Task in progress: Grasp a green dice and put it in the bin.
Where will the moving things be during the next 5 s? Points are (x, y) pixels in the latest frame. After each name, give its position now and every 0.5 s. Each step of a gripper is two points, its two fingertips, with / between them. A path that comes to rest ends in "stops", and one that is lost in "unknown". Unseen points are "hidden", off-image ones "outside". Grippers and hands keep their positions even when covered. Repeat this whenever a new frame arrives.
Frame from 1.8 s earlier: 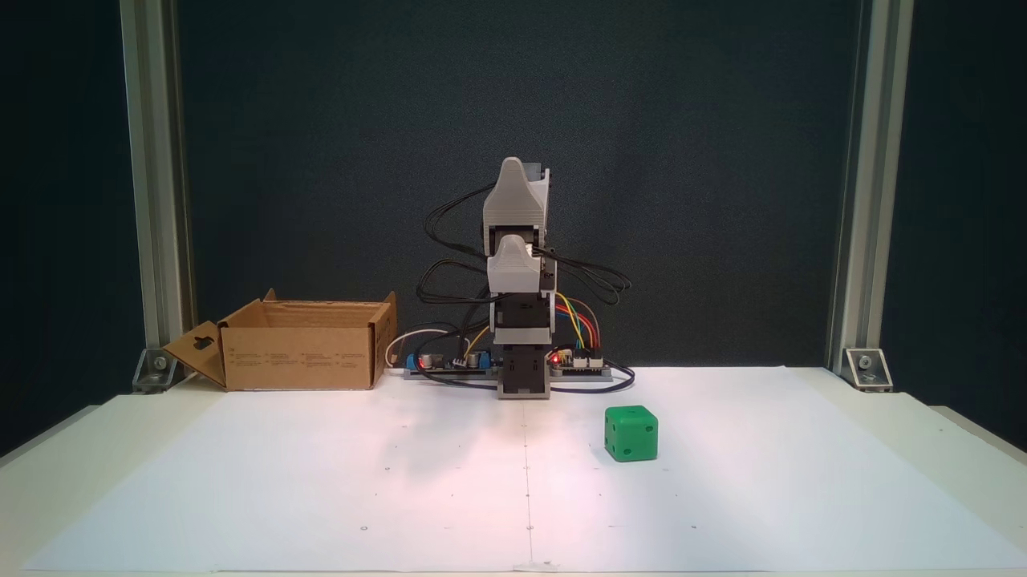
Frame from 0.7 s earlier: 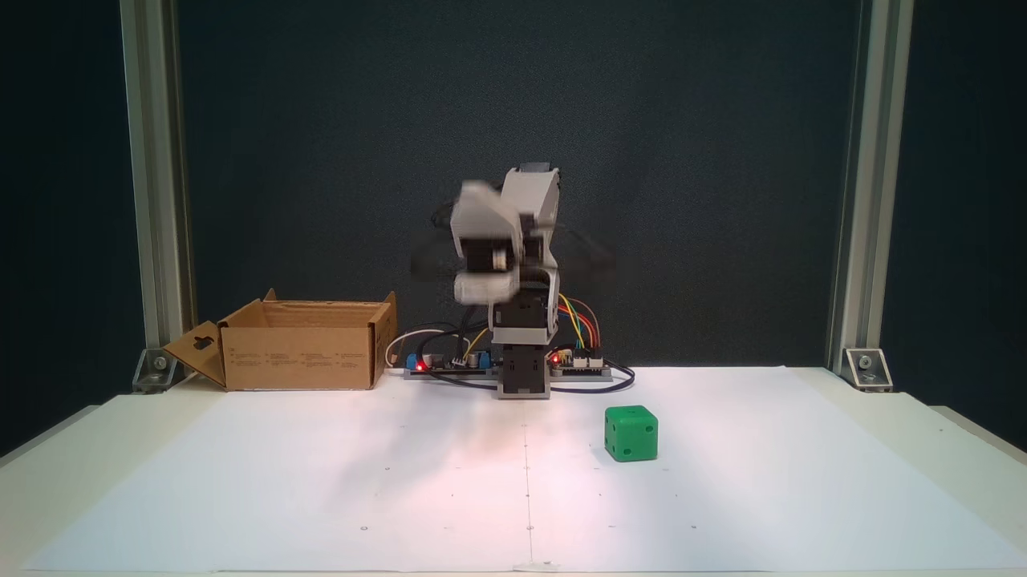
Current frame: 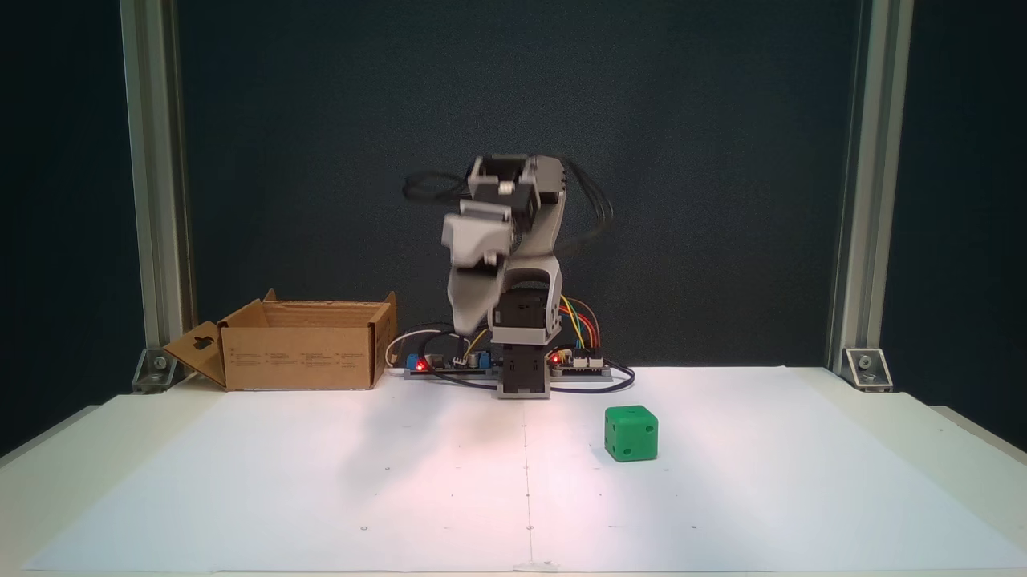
gripper: (465, 249)/(468, 300) (499, 285)/(494, 306) (563, 288)/(537, 298) (606, 297)/(565, 299) (624, 303)/(590, 301) (610, 321)/(588, 312) (600, 314)/(593, 308) (633, 318)/(619, 316) (644, 328)/(627, 324) (643, 369)/(625, 358) (654, 387)/(634, 374)

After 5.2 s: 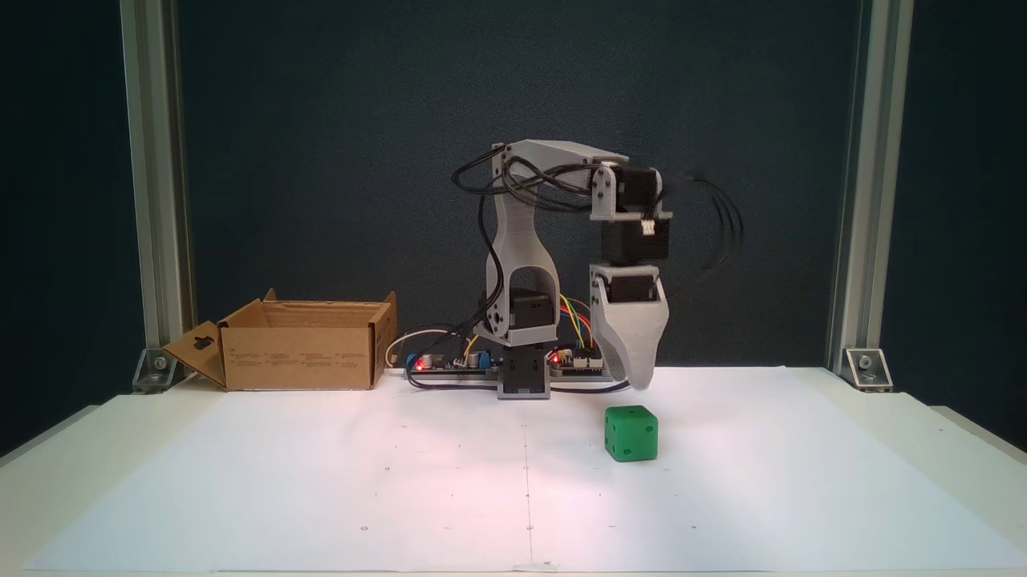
green dice: (631, 433) (631, 433) (631, 433) (631, 433) (629, 430) (622, 418) (627, 264) (521, 236) (401, 232) (337, 257) (334, 317)
gripper: (656, 394)/(636, 380) (661, 417)/(638, 400) (657, 445)/(635, 422) (654, 453)/(633, 430) (642, 463)/(626, 442) (633, 452)/(626, 441) (636, 287)/(635, 294) (570, 262)/(579, 270) (355, 242)/(382, 252) (318, 271)/(342, 275) (311, 336)/(336, 337)

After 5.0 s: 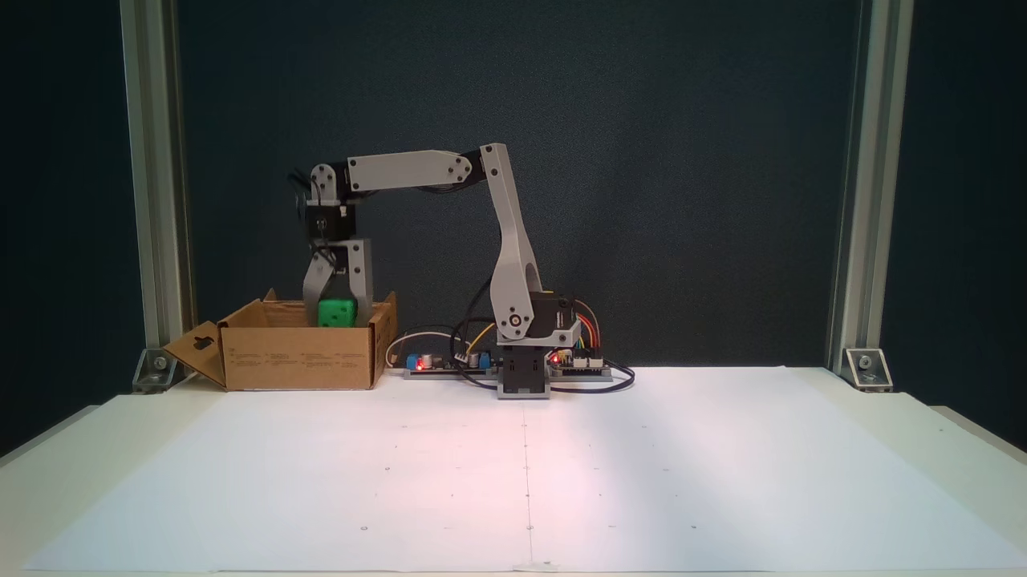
green dice: (335, 316) (306, 332) (297, 329) hidden hidden hidden hidden hidden hidden hidden hidden
gripper: (314, 333)/(339, 334) (276, 339)/(300, 345) (265, 333)/(289, 341) (247, 320)/(292, 335) (187, 143)/(215, 189) outside/(280, 75) outside/(515, 15) (550, 73)/(550, 150) (495, 201)/(502, 267) (510, 141)/(514, 218) (511, 180)/(515, 255)

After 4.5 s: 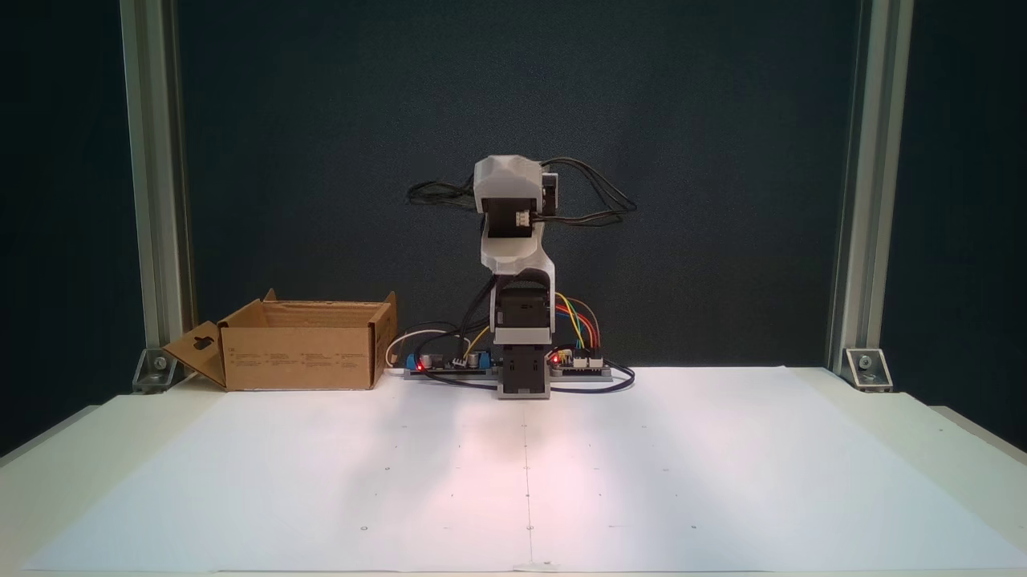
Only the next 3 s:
gripper: (510, 141)/(514, 218) (511, 180)/(515, 255) (512, 186)/(516, 259) (515, 191)/(518, 259) (516, 169)/(518, 233) (515, 178)/(517, 243) (515, 187)/(517, 252)

